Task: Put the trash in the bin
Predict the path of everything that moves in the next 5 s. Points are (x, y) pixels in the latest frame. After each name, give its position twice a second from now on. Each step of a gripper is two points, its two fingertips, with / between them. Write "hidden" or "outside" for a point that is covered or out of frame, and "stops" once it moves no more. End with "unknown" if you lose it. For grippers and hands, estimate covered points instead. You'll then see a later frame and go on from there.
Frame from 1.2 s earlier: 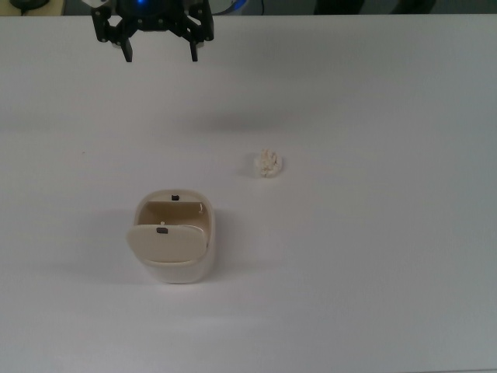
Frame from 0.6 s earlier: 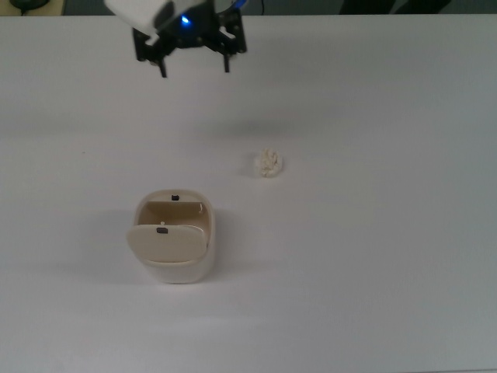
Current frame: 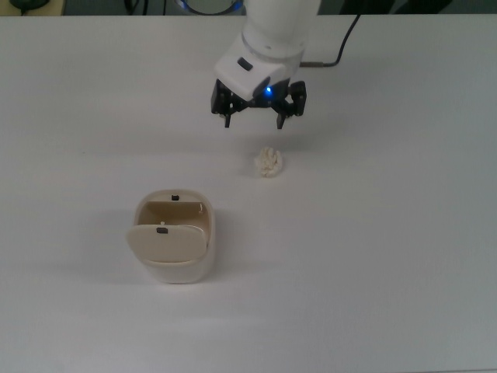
crumpled white paper ball: (269, 163) (269, 163) (268, 164) (260, 169) (224, 178) (181, 189) hidden hidden hidden hidden hidden
gripper: (228, 123)/(276, 124) (240, 145)/(283, 147) (249, 158)/(286, 161) (255, 167)/(272, 169) (230, 177)/(247, 180) (165, 183)/(183, 189) (164, 186)/(206, 200) (194, 125)/(247, 135) (169, 68)/(225, 71) (134, 61)/(192, 65) (133, 58)/(191, 62)

